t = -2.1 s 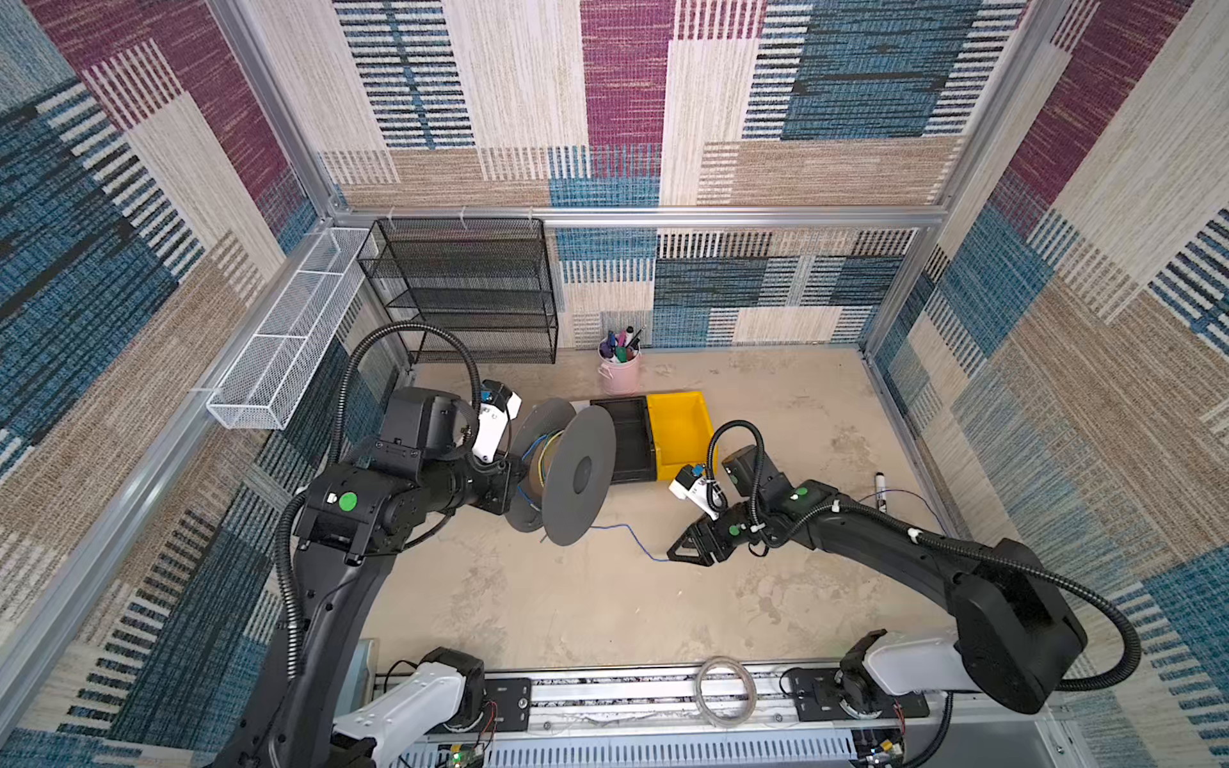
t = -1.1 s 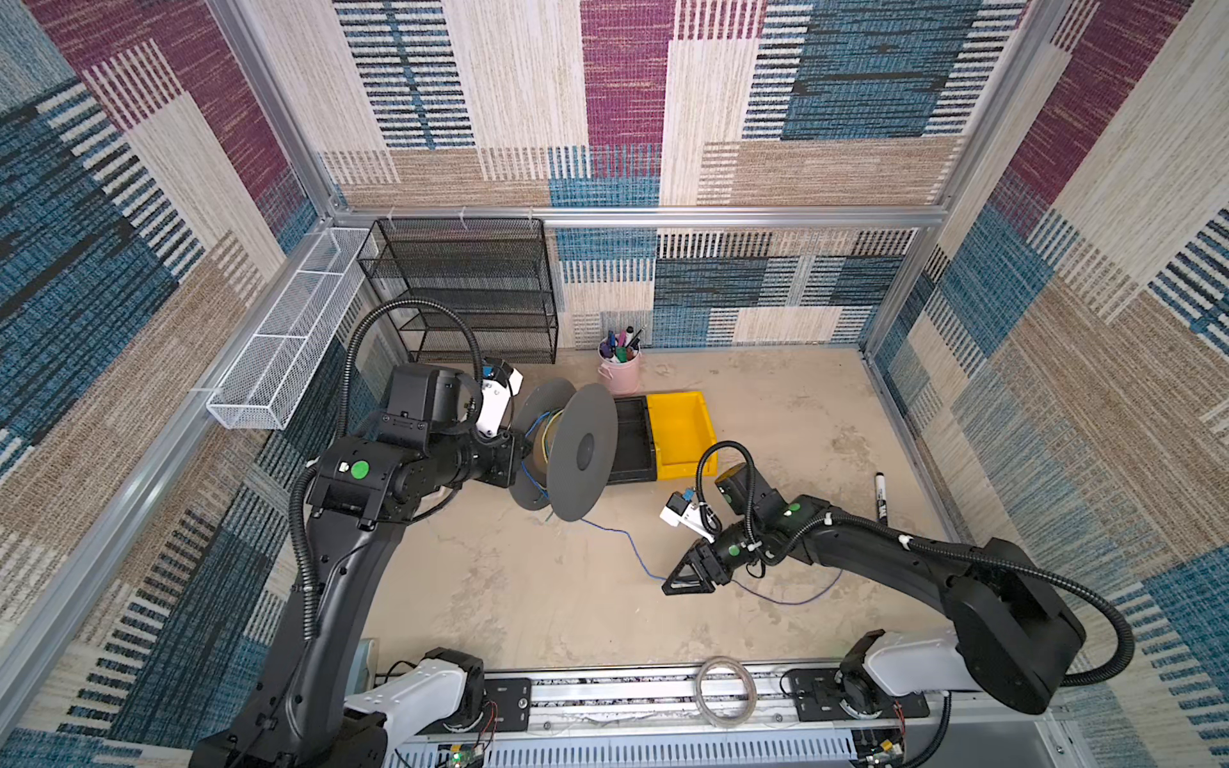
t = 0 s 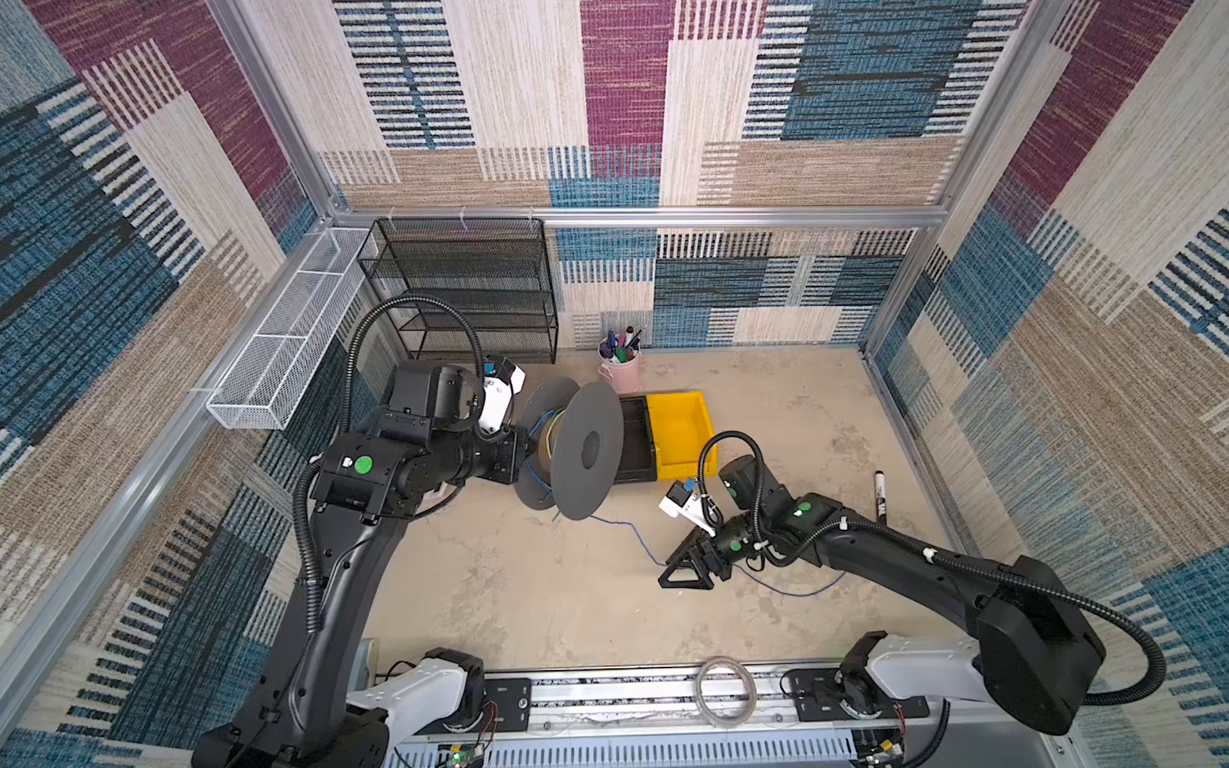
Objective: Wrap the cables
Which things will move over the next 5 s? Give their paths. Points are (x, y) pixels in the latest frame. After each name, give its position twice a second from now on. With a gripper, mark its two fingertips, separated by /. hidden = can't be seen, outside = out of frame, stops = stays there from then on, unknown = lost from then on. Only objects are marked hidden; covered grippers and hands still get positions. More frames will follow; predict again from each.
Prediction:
grey cable spool: (570, 447) (568, 449) (572, 497) (580, 503) (590, 479) (599, 436) (588, 424) (586, 413) (563, 401) (543, 388) (548, 408)
thin blue cable: (703, 564) (707, 566) (741, 545) (723, 471) (729, 457) (749, 482) (709, 540) (684, 584) (691, 569) (700, 545) (703, 502)
robot's left gripper: (534, 445)/(536, 446) (531, 448)/(533, 448) (533, 497)/(536, 498) (545, 525)/(548, 526) (550, 484)/(553, 484) (566, 453)/(568, 453) (551, 437)/(554, 437) (552, 430)/(554, 429) (518, 422)/(519, 420) (509, 410)/(510, 409) (501, 410)/(503, 409)
robot's right gripper: (661, 583)/(668, 566) (666, 581)/(673, 573) (680, 517)/(681, 516) (646, 436)/(648, 435) (610, 402)/(611, 402) (586, 462)/(587, 461) (604, 540)/(605, 538) (604, 575)/(604, 574) (626, 536)/(627, 535) (642, 572)/(643, 570) (676, 477)/(677, 477)

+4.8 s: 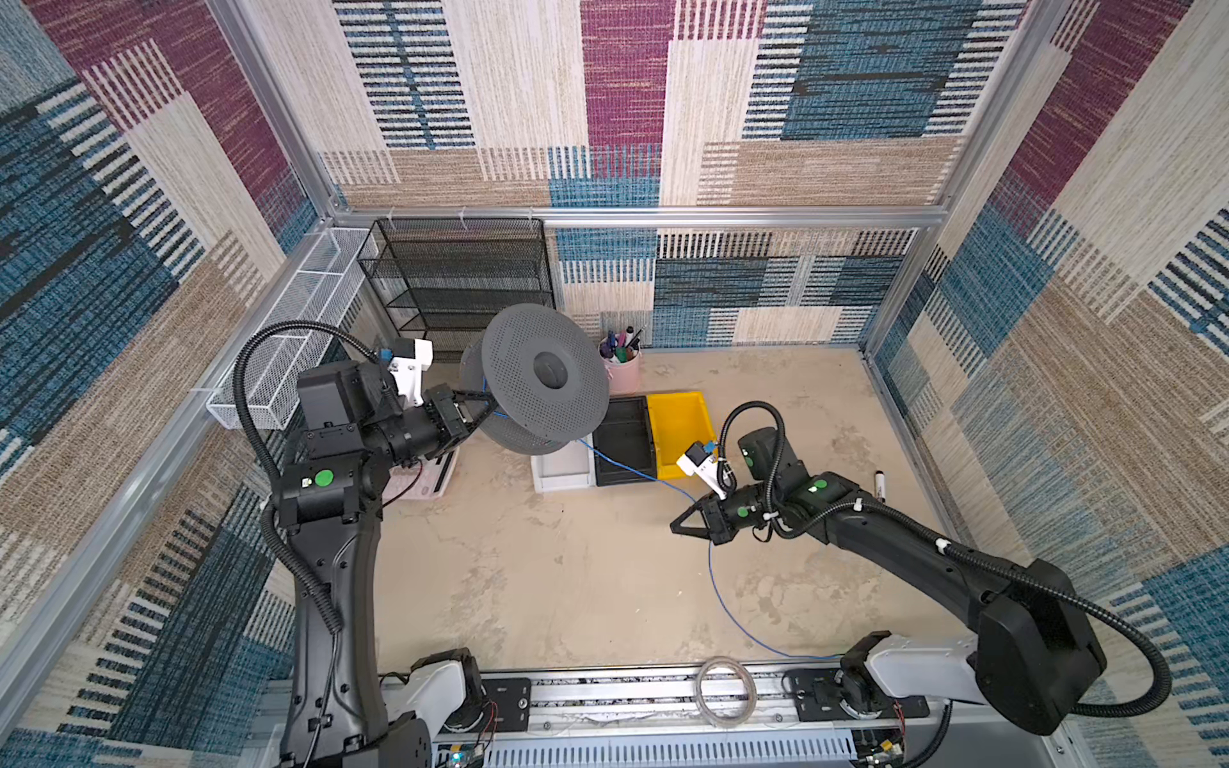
grey cable spool: (534, 380) (570, 449) (583, 482) (607, 463) (614, 442) (614, 421) (613, 411) (611, 403) (607, 405) (603, 406) (603, 423)
thin blue cable: (707, 522) (697, 470) (706, 465) (712, 493) (681, 522) (652, 531) (660, 525) (674, 522) (680, 515) (686, 507) (685, 498)
robot's left gripper: (496, 400)/(497, 399) (523, 460)/(525, 461) (543, 489)/(545, 490) (572, 475)/(574, 477) (591, 443)/(593, 444) (591, 434)/(594, 434) (587, 423)/(590, 422) (575, 421)/(577, 419) (569, 422)/(571, 420) stops
robot's right gripper: (673, 528)/(673, 528) (664, 424)/(665, 424) (663, 416)/(664, 416) (660, 427)/(660, 427) (630, 467)/(630, 467) (601, 521)/(601, 520) (624, 542)/(624, 541) (641, 541)/(642, 541) (670, 536)/(670, 535) (674, 552)/(674, 552) (687, 522)/(687, 522)

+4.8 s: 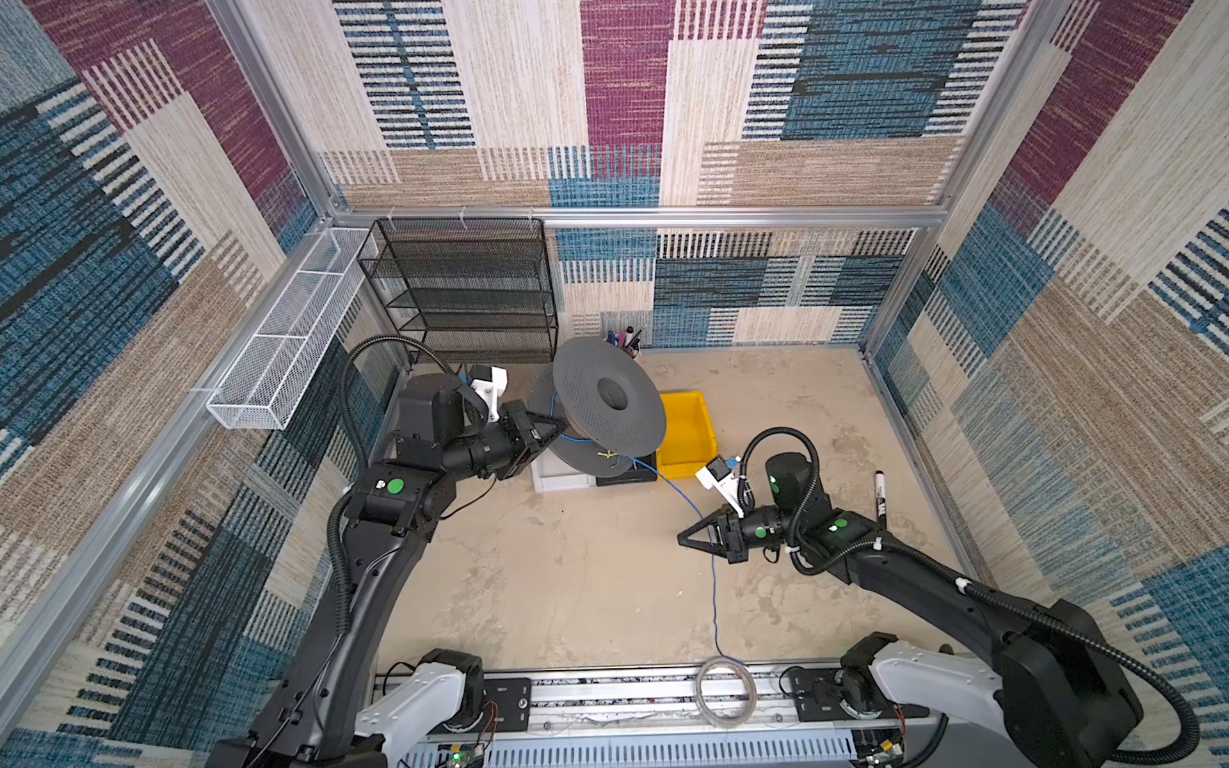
grey cable spool: (601, 407) (606, 446) (611, 486) (618, 477) (625, 467) (629, 453) (632, 438) (636, 417) (638, 409) (641, 400) (651, 400)
thin blue cable: (689, 503) (679, 490) (668, 476) (681, 476) (690, 474) (681, 464) (672, 453) (659, 446) (646, 447) (643, 438) (645, 437)
robot's left gripper: (560, 422)/(562, 421) (557, 431)/(559, 430) (571, 493)/(573, 495) (576, 497)/(578, 499) (580, 477)/(582, 480) (570, 466)/(573, 468) (578, 456)/(581, 458) (613, 443)/(616, 444) (613, 436)/(616, 435) (612, 424)/(614, 423) (620, 424)/(623, 423)
robot's right gripper: (681, 541)/(681, 541) (689, 487)/(689, 487) (686, 473)/(687, 473) (687, 473)/(687, 473) (685, 475)/(684, 476) (684, 470)/(681, 470) (678, 475)/(678, 475) (627, 502)/(627, 501) (633, 502)/(633, 501) (647, 505)/(650, 501) (654, 513)/(654, 512)

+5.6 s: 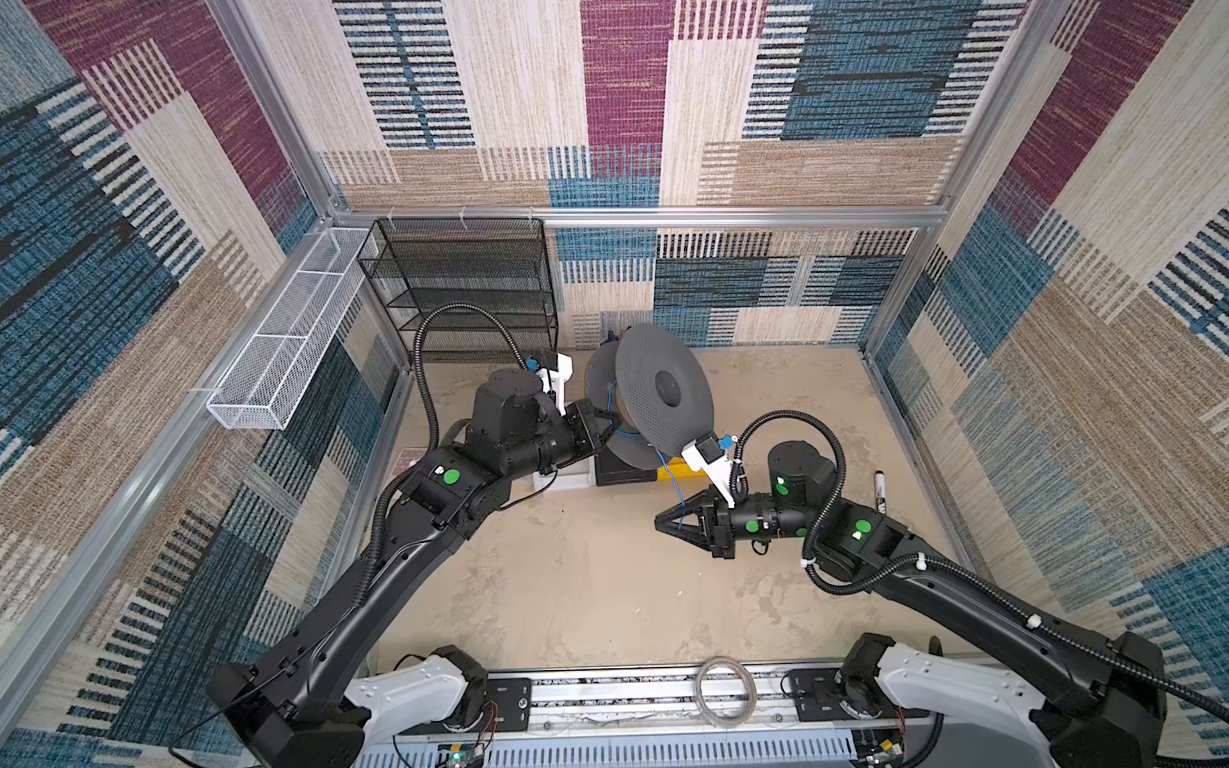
grey cable spool: (649, 396) (651, 382) (641, 411) (625, 456) (624, 469) (626, 471) (622, 472) (620, 470) (622, 470) (622, 464) (630, 447)
thin blue cable: (645, 434) (653, 380) (653, 397) (643, 442) (643, 454) (645, 455) (643, 455) (643, 453) (638, 449) (627, 438) (641, 437)
robot's left gripper: (617, 419)/(619, 418) (619, 408)/(621, 407) (606, 430)/(608, 430) (587, 466)/(590, 467) (586, 478)/(589, 478) (587, 478)/(590, 479) (585, 479)/(587, 479) (583, 477)/(586, 478) (584, 479)/(587, 479) (588, 476)/(590, 477) (600, 450)/(603, 450)
robot's right gripper: (655, 526)/(657, 522) (659, 523)/(662, 514) (700, 376)/(722, 361) (691, 376)/(720, 355) (698, 363)/(734, 341) (688, 356)/(722, 336) (694, 365)/(704, 359) (697, 358)/(697, 358) (675, 342)/(676, 341) (617, 334)/(617, 334) (604, 353)/(604, 353)

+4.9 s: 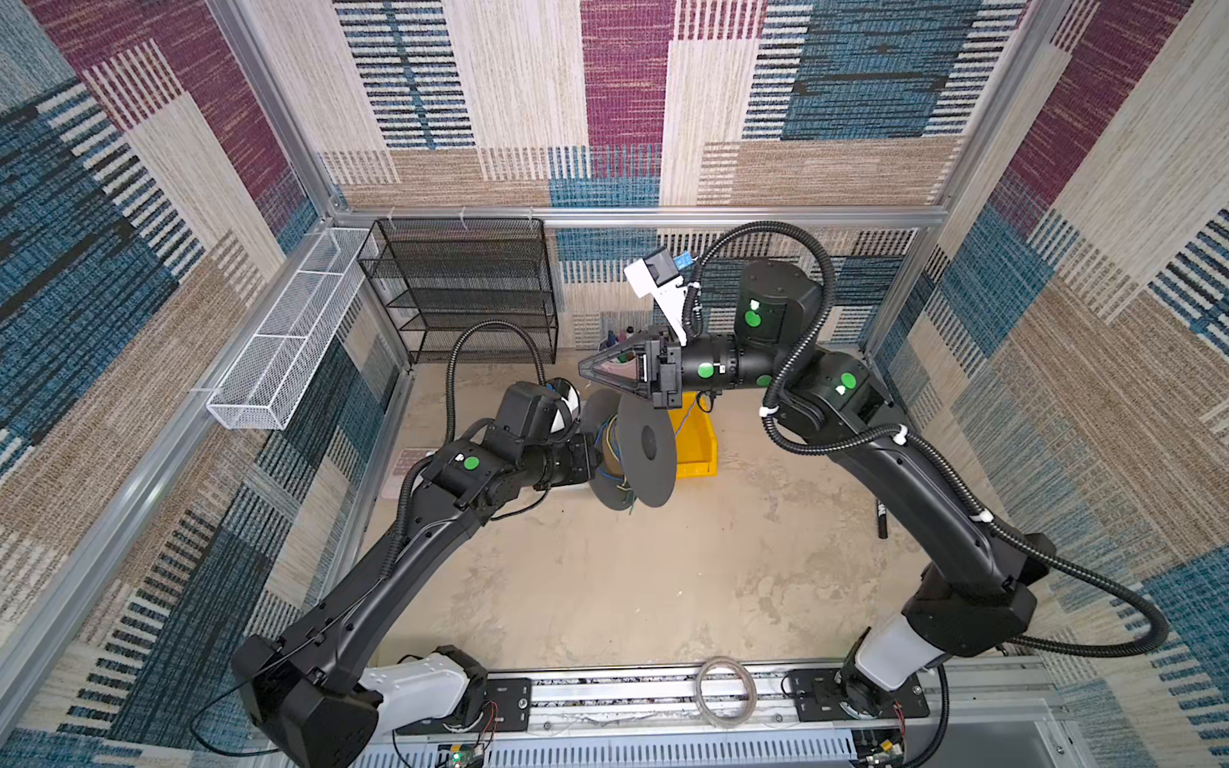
grey cable spool: (630, 447) (630, 445) (620, 478) (614, 495) (609, 503) (592, 505) stops
thin blue cable: (639, 438) (645, 436) (637, 469) (632, 488) (628, 495) (611, 493) stops
robot's left gripper: (600, 458)/(602, 458) (593, 457)/(596, 457) (581, 491)/(583, 491) (577, 500)/(579, 501) (570, 507)/(573, 508) (554, 509)/(557, 511) stops
robot's right gripper: (582, 365)/(582, 365) (712, 345)/(749, 332) (719, 341)/(770, 325) (694, 391)/(734, 372) (697, 392)/(731, 386) (680, 413)/(699, 413) (670, 432)/(683, 430) (670, 429)/(675, 428) (670, 434)/(678, 432) stops

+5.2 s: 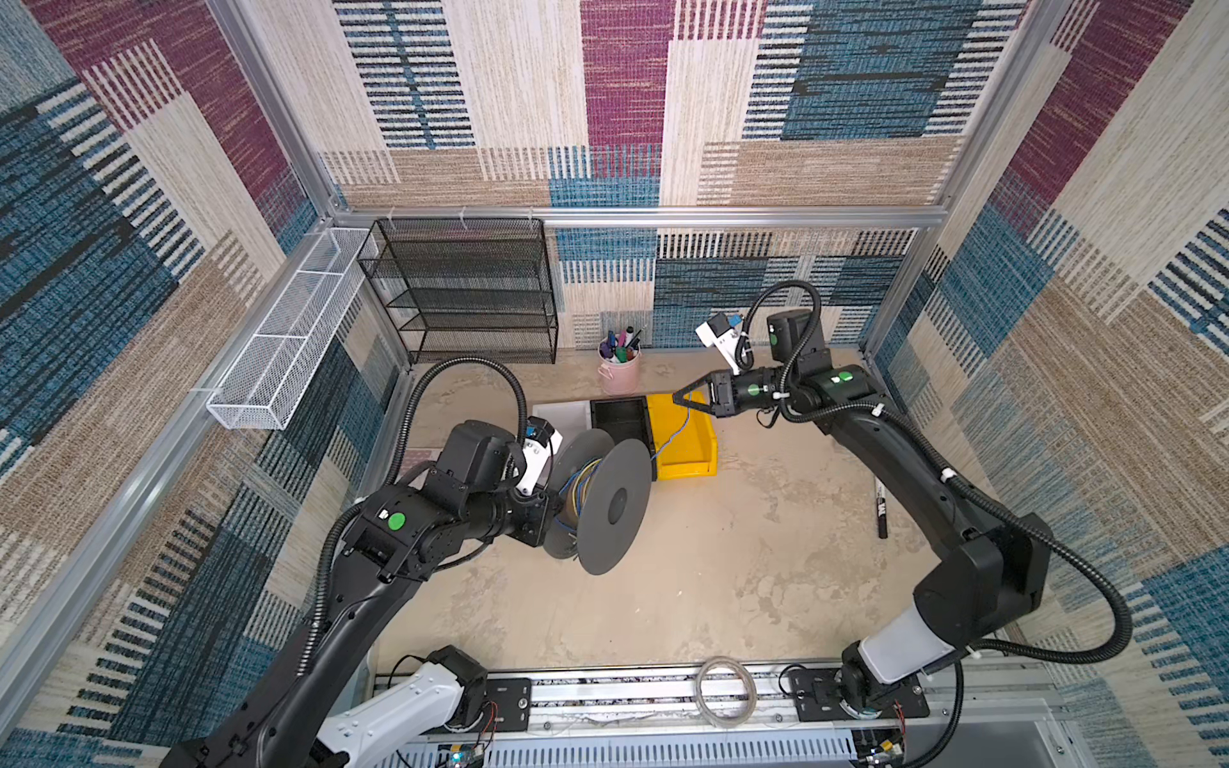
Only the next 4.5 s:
grey cable spool: (597, 501) (606, 465) (628, 426) (648, 396) (653, 398) (668, 404) (677, 414) (675, 425) (646, 416) (624, 450)
thin blue cable: (613, 482) (602, 445) (624, 430) (647, 420) (651, 411) (664, 412) (673, 421) (671, 431) (644, 422) (622, 457)
robot's left gripper: (560, 504)/(563, 505) (573, 471)/(576, 471) (594, 435)/(596, 434) (614, 418)/(615, 416) (609, 429)/(610, 428) (626, 435)/(626, 434) (638, 456)/(638, 455) (644, 465)/(644, 464) (611, 456)/(612, 455) (585, 460)/(586, 460)
robot's right gripper: (673, 398)/(673, 398) (591, 320)/(591, 319) (592, 449)/(592, 448) (713, 441)/(714, 441) (741, 423)/(742, 423) (729, 393)/(729, 393) (708, 379)/(708, 379) (696, 391)/(696, 390) (714, 383)/(716, 369) (749, 390)/(779, 375)

